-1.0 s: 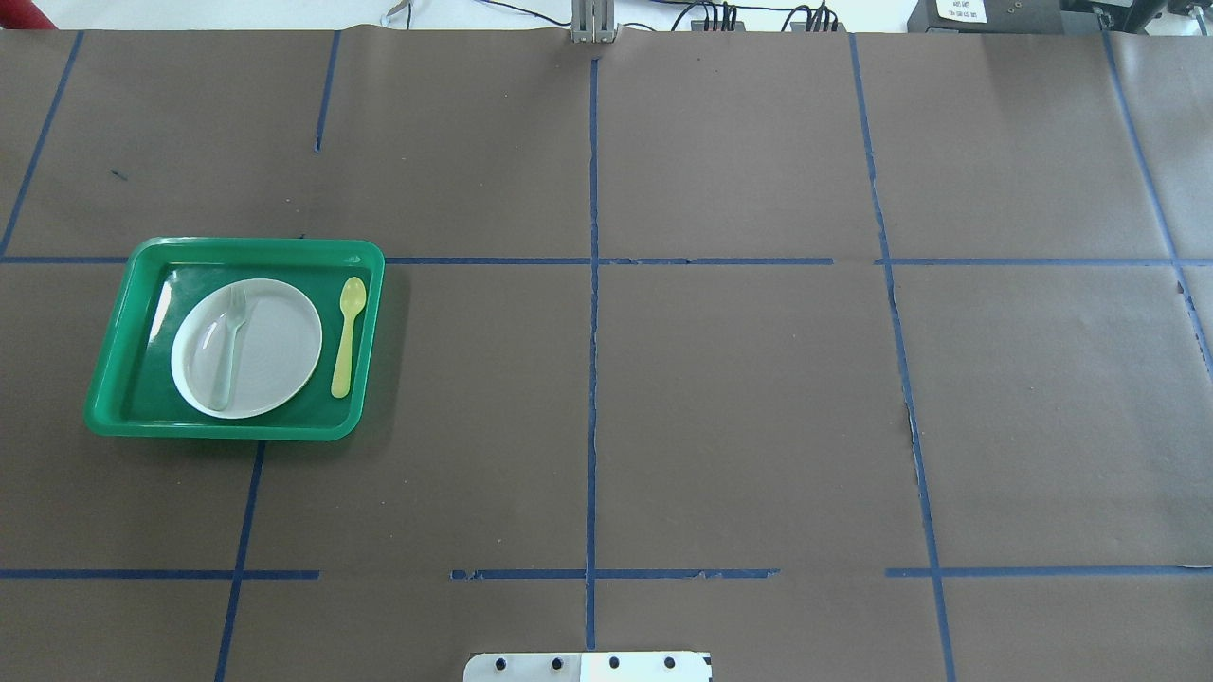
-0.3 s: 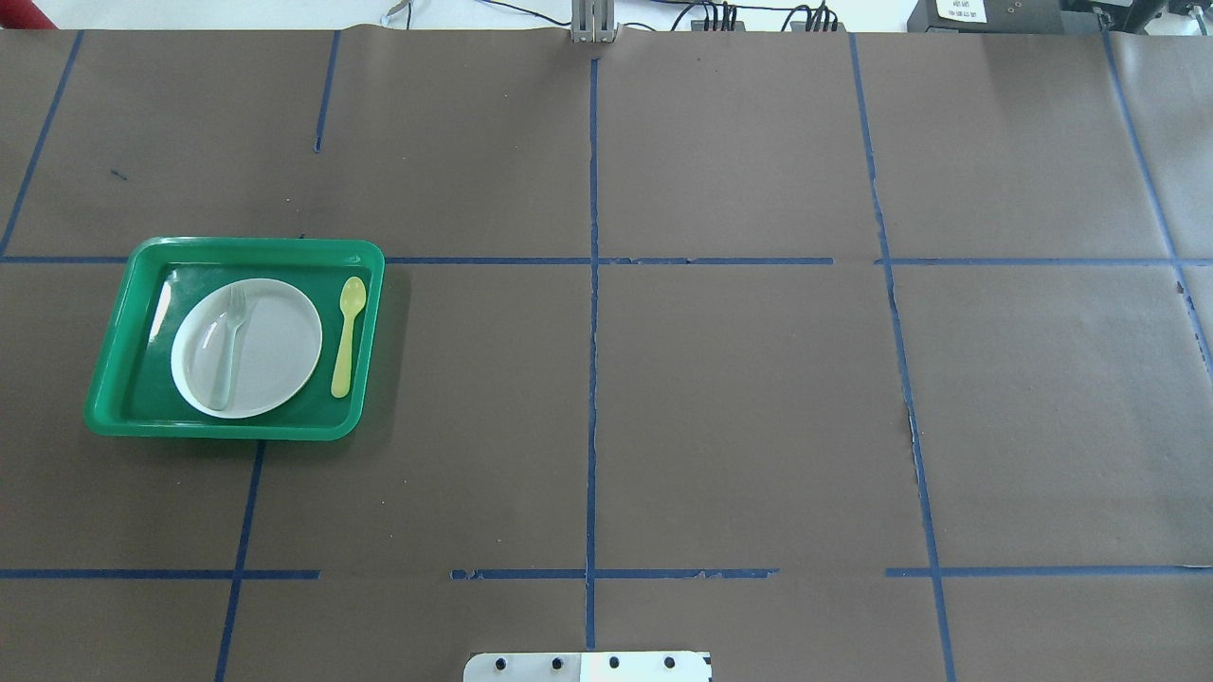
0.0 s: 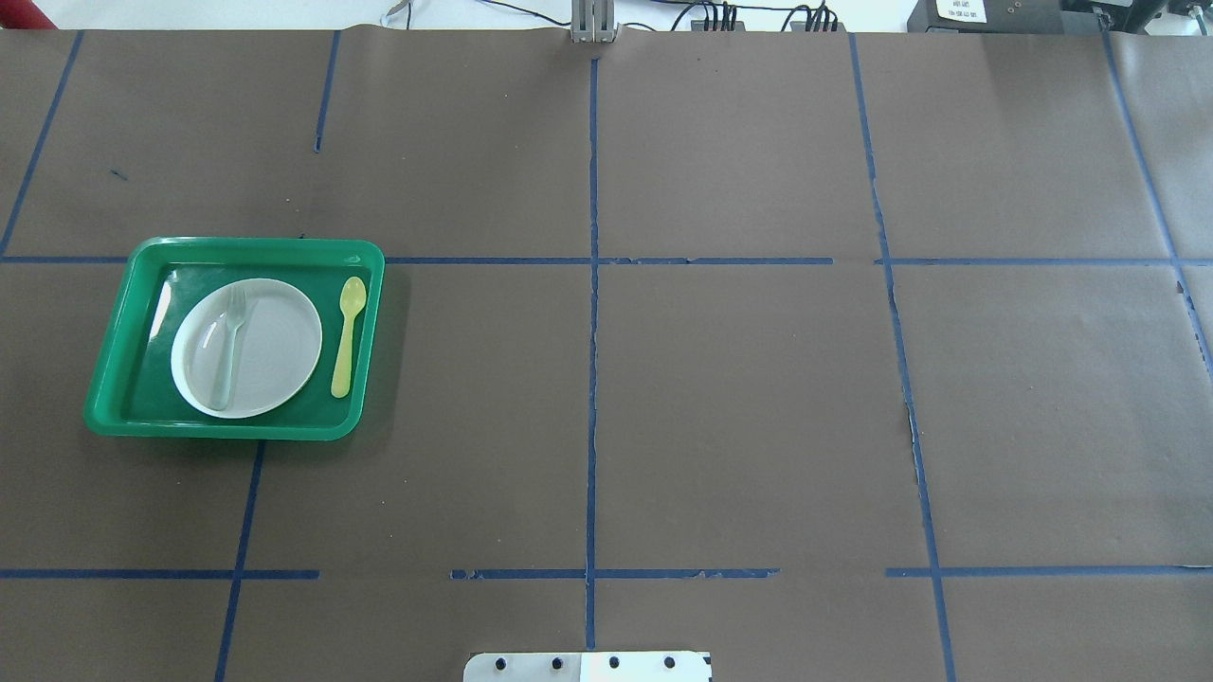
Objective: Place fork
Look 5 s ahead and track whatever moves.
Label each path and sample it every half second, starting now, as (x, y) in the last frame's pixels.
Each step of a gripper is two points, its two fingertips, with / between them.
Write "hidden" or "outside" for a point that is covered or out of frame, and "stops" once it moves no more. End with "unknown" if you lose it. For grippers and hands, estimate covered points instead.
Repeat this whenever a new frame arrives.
pale green plastic fork: (229, 349) (229, 349) (229, 349) (229, 349) (229, 349) (229, 349) (228, 347) (212, 337) (145, 328) (139, 329) (152, 324)
black robot gripper: outside outside (136, 273)/(55, 267) (210, 321)/(137, 318) (251, 350)/(190, 348) (248, 352)/(206, 351) (236, 350)/(219, 350) (221, 341)/(204, 340) (151, 334)/(136, 333) (147, 335)/(130, 333) (162, 325)/(134, 323)

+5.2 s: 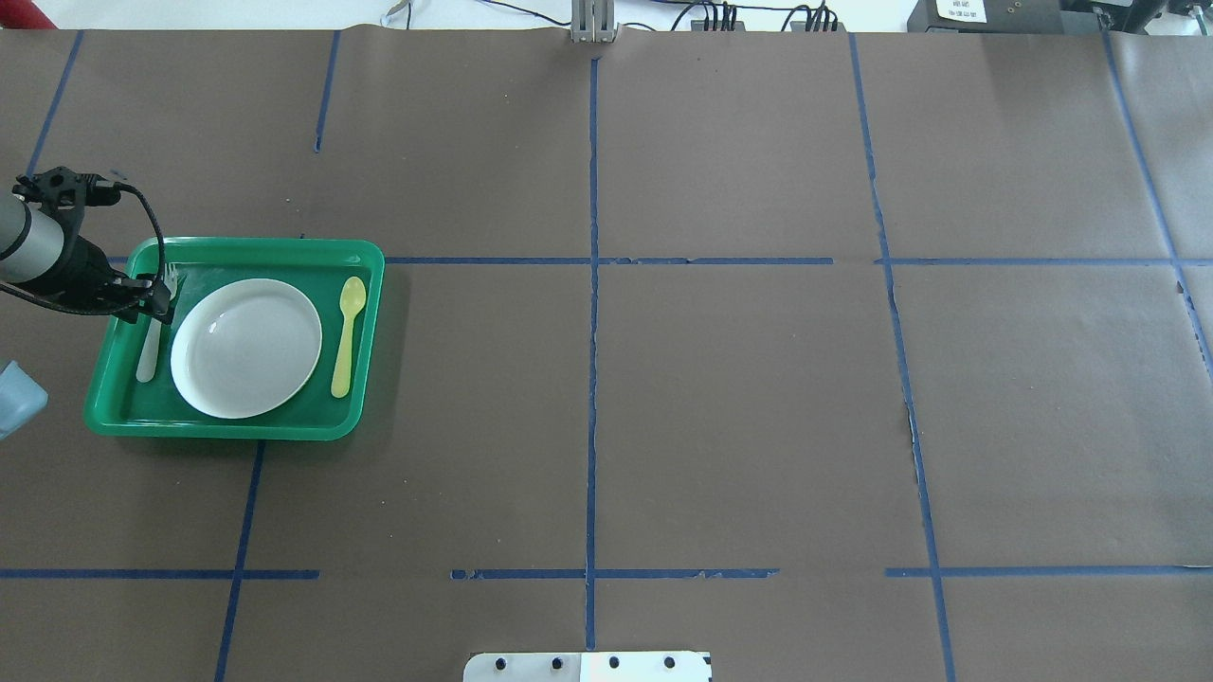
black robot gripper: (169, 320)/(136, 318) (122, 286)/(69, 284) outside outside outside outside outside outside outside outside outside

